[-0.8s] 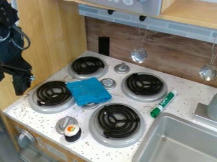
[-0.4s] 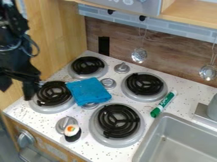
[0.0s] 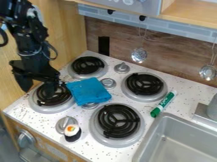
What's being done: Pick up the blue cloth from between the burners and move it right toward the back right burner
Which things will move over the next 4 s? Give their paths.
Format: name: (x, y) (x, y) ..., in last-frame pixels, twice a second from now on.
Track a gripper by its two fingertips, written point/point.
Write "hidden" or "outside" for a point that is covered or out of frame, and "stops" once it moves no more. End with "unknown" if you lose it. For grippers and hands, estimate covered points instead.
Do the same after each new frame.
blue cloth: (89, 91) (89, 91) (89, 91) (89, 91) (89, 92) (90, 91) (91, 89) (103, 87) (121, 88)
black robot gripper: (26, 92)/(49, 99) (52, 81)/(72, 85) (68, 81)/(87, 84) (78, 86)/(96, 89) (79, 91)/(96, 95) (81, 91)/(95, 94) (87, 87)/(94, 89) (100, 83)/(105, 86) (117, 85)/(123, 87)

